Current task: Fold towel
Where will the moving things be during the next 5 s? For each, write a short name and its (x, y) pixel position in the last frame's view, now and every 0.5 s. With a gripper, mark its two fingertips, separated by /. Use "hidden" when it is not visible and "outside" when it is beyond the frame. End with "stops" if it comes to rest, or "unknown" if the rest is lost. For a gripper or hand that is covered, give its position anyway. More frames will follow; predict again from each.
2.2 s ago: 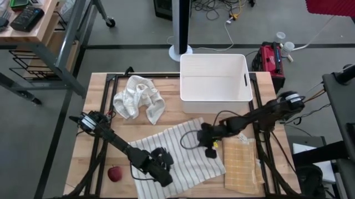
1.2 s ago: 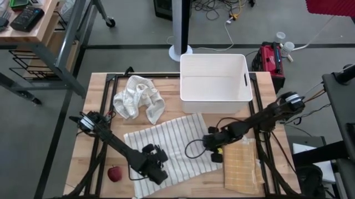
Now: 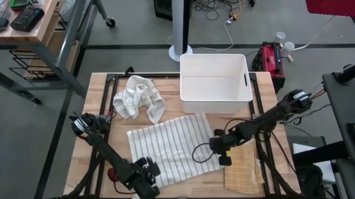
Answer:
robot's left gripper: (155, 179)/(155, 180) (154, 185)/(154, 186) (149, 185)/(150, 186) (158, 184)/(158, 185) (173, 169)/(174, 170) (179, 172)/(179, 173) (175, 179)/(176, 181) (167, 187)/(167, 188) (163, 192)/(163, 193) (159, 193)/(159, 194) (163, 191)/(164, 192)
robot's right gripper: (214, 155)/(214, 155) (216, 164)/(216, 164) (222, 164)/(222, 164) (216, 164)/(216, 164) (205, 169)/(205, 169) (203, 169)/(203, 169) (203, 165)/(203, 165) (204, 165)/(204, 165) (204, 165)/(204, 165) (207, 166)/(207, 166) (209, 165)/(209, 165)

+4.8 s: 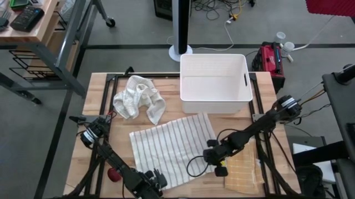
robot's left gripper: (161, 192)/(162, 193) (177, 176)/(178, 177) (182, 160)/(183, 161) (178, 159)/(178, 160) (180, 156)/(181, 157) (185, 157)/(186, 158) (184, 156)/(185, 157) (179, 157)/(180, 158) (175, 160)/(176, 161) (177, 162)/(177, 163) (175, 167)/(176, 168)
robot's right gripper: (209, 165)/(209, 165) (203, 160)/(203, 160) (197, 158)/(197, 158) (201, 165)/(201, 165) (197, 156)/(197, 156) (192, 149)/(192, 149) (196, 155)/(196, 155) (200, 156)/(200, 156) (201, 157)/(201, 157) (197, 159)/(197, 159) (196, 159)/(196, 159)

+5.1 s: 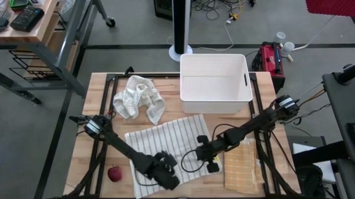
robot's left gripper: (173, 171)/(174, 172) (160, 165)/(160, 166) (158, 162)/(159, 163) (161, 163)/(162, 164) (158, 163)/(159, 164) (151, 175)/(152, 177) (158, 181)/(159, 184) (151, 185)/(153, 191) (143, 191)/(145, 197) (141, 188)/(143, 194) (142, 185)/(142, 187)
robot's right gripper: (199, 161)/(199, 161) (204, 156)/(204, 156) (204, 154)/(204, 154) (203, 154)/(203, 154) (204, 153)/(204, 153) (213, 167)/(213, 167) (215, 169)/(215, 169) (215, 172)/(211, 165) (217, 173)/(213, 166) (215, 172)/(212, 164) (213, 169)/(211, 162)

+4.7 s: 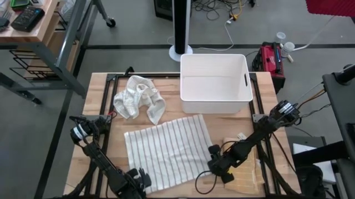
white striped towel: (170, 153) (169, 152) (171, 150) (174, 154) (177, 163) (175, 158) (175, 155) (175, 153) (174, 150) (172, 147) (171, 146)
robot's left gripper: (142, 186)/(143, 190) (142, 186)/(142, 186) (140, 185)/(140, 185) (139, 188)/(139, 188) (140, 198)/(140, 198) (136, 179)/(136, 179) (136, 163)/(136, 163) (138, 156)/(138, 156) (136, 151)/(136, 151) (136, 145)/(138, 148) (132, 147)/(136, 151)
robot's right gripper: (215, 171)/(212, 164) (213, 167)/(211, 162) (215, 163)/(215, 162) (221, 166)/(221, 166) (227, 171)/(227, 171) (221, 156)/(221, 156) (215, 143)/(215, 143) (209, 136)/(209, 136) (207, 129)/(207, 129) (204, 125)/(203, 122) (204, 126)/(204, 119)

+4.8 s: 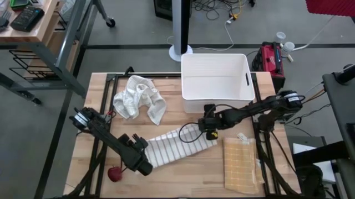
white striped towel: (171, 146) (171, 146) (172, 146) (172, 146) (174, 147) (176, 148) stops
robot's left gripper: (131, 145)/(134, 149) (142, 159)/(145, 162) (149, 165)/(151, 167) (153, 170)/(155, 172) (150, 179)/(152, 181) (143, 177)/(145, 179) (134, 165)/(136, 166) (147, 159)/(149, 160) (140, 151)/(143, 152) (145, 153)/(147, 154) (156, 150)/(159, 151)
robot's right gripper: (204, 124)/(203, 118) (204, 129)/(204, 122) (209, 139)/(208, 133) (210, 145)/(210, 141) (221, 160)/(221, 159) (209, 158)/(209, 158) (206, 143)/(206, 143) (207, 140)/(207, 139) (213, 138)/(213, 138) (209, 144)/(209, 144) (206, 145)/(206, 145)

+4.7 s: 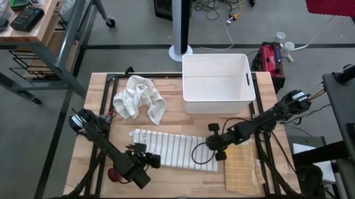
robot's left gripper: (150, 153)/(153, 153) (162, 150)/(164, 151) (163, 148)/(166, 150) (172, 153)/(174, 155) (184, 148)/(185, 151) (184, 153)/(185, 156) (184, 146)/(186, 149) (171, 143)/(172, 145) (165, 143)/(167, 145) (173, 148)/(174, 151) (192, 152)/(192, 155)
robot's right gripper: (206, 145)/(206, 145) (206, 145)/(206, 145) (205, 145)/(205, 145) (208, 147)/(208, 147) (218, 151)/(218, 151) (218, 157)/(218, 157) (216, 154)/(216, 154) (220, 155)/(220, 152) (216, 154)/(219, 149) (213, 156)/(217, 151) (213, 156)/(217, 151)

